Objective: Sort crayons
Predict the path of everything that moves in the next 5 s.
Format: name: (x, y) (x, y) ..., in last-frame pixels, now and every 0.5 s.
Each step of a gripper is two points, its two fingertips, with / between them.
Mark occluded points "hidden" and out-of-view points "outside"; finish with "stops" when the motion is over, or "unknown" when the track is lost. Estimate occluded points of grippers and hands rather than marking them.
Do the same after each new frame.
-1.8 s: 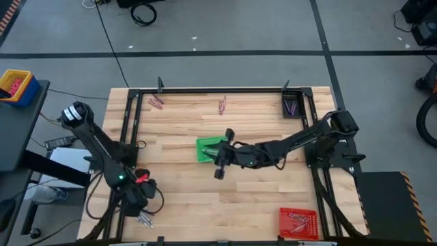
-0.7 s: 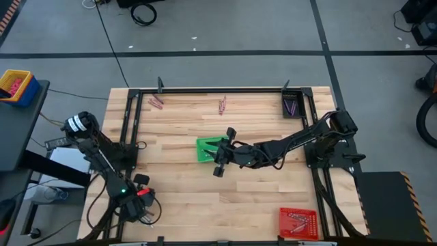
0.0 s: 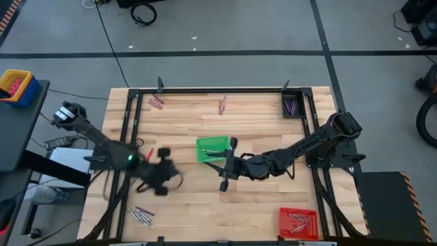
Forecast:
purple crayon: (145, 211) (145, 211) (145, 211) hidden hidden hidden hidden hidden hidden (195, 150) (197, 151)
robot's left gripper: (180, 170)/(180, 171) (206, 145)/(206, 146) (208, 146)/(208, 150) (172, 167)/(171, 174) (151, 199)/(148, 206) (153, 209)/(150, 216) (151, 204)/(148, 210) (152, 195)/(152, 195) (183, 157)/(183, 158) (194, 149)/(194, 150) (198, 148)/(198, 150)
robot's right gripper: (204, 162)/(206, 154) (204, 161)/(206, 154) (206, 160)/(208, 152) (206, 160)/(208, 152) (205, 158)/(208, 150) (205, 154)/(207, 146) (205, 154)/(207, 146) (206, 158)/(208, 150) (210, 174)/(211, 166) (202, 161)/(205, 149) (194, 159)/(197, 149)

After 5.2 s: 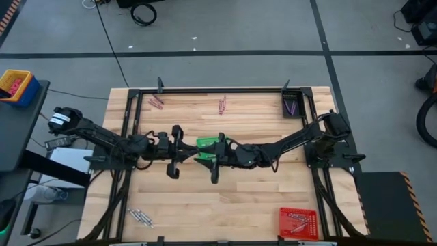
purple crayon: (198, 152) (199, 153) (200, 152) hidden hidden hidden hidden hidden (290, 108) stops
robot's left gripper: (199, 149)/(199, 151) (200, 149)/(199, 152) (185, 147)/(184, 156) (179, 154)/(177, 166) (179, 155)/(177, 166) (179, 157)/(176, 169) (172, 181)/(168, 191) (154, 205)/(149, 214) (154, 212)/(150, 221) (154, 213)/(150, 222) (152, 207)/(149, 212)
robot's right gripper: (194, 159)/(196, 150) (195, 155)/(195, 154) (199, 152)/(199, 151) (260, 111)/(261, 110) (291, 103)/(293, 103) (287, 103)/(290, 103) (277, 92)/(283, 91) (241, 114)/(246, 112) (234, 103)/(240, 101) (231, 100)/(236, 97) (231, 99)/(237, 96)

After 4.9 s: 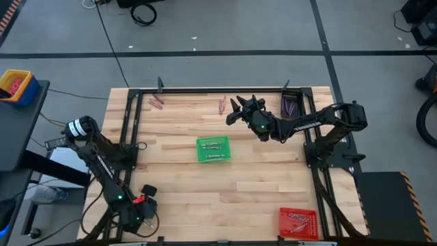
gray crayon: hidden hidden (145, 217) hidden hidden hidden hidden hidden (214, 147) stops
robot's left gripper: (152, 208)/(148, 215) (151, 206)/(151, 207) (150, 204)/(149, 207) (152, 204)/(150, 207) (158, 195)/(157, 197) (181, 140)/(181, 142) (211, 131)/(211, 132) (214, 140)/(215, 142) (214, 148)/(215, 153) (170, 194)/(168, 201) (157, 215)/(153, 223)
robot's right gripper: (231, 98)/(237, 96) (231, 98)/(237, 96) (231, 98)/(237, 96) (231, 99)/(236, 96) (220, 108)/(223, 103) (214, 132)/(215, 124) (228, 133)/(232, 125) (233, 123)/(238, 117) (233, 122)/(239, 116) (233, 123)/(239, 116) (232, 120)/(237, 113)

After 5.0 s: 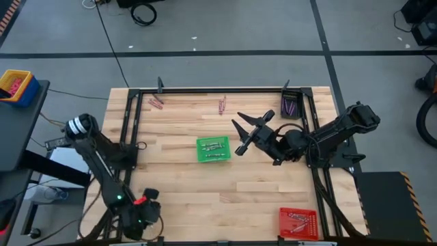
robot's left gripper: (157, 215)/(153, 223) (150, 222)/(146, 231) (154, 221)/(149, 229) (152, 216)/(150, 219) (155, 209)/(154, 210) (185, 171)/(184, 172) (215, 139)/(215, 141) (217, 145)/(217, 147) (213, 152)/(214, 157) (167, 194)/(165, 199) (152, 215)/(148, 223)
robot's right gripper: (232, 120)/(237, 113) (230, 112)/(235, 105) (226, 98)/(232, 92) (225, 98)/(230, 92) (225, 98)/(230, 92) (224, 104)/(229, 98) (238, 123)/(244, 116) (242, 125)/(248, 119) (241, 125)/(248, 119) (240, 125)/(246, 119) (238, 118)/(244, 111)

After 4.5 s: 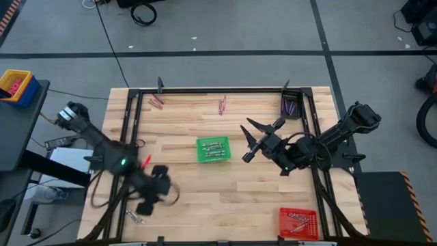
gray crayon: (139, 217) hidden hidden hidden hidden hidden hidden hidden (177, 148) stops
gray crayon: (132, 217) hidden hidden hidden hidden hidden hidden hidden (166, 158) stops
robot's left gripper: (167, 194)/(165, 199) (152, 215)/(148, 223) (143, 217)/(139, 226) (144, 210)/(141, 217) (149, 203)/(147, 208) (162, 196)/(160, 202) (172, 168)/(172, 176) (186, 148)/(185, 155) (184, 141)/(183, 147) (182, 134)/(181, 140) (185, 140)/(184, 146)
robot's right gripper: (240, 125)/(246, 119) (238, 118)/(244, 111) (231, 106)/(237, 100) (230, 108)/(235, 101) stops

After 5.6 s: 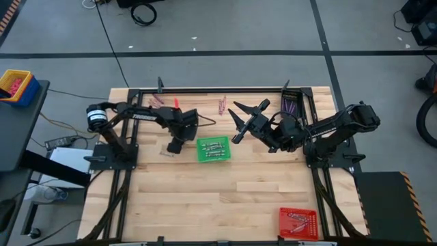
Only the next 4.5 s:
robot's left gripper: (184, 139)/(183, 144) (185, 142)/(185, 144) (188, 144)/(188, 145) (221, 140)/(222, 141) (220, 144)/(221, 147) (185, 157)/(185, 163) (159, 162)/(160, 170) (167, 151)/(168, 161) (171, 150)/(172, 159) (173, 151)/(173, 157)

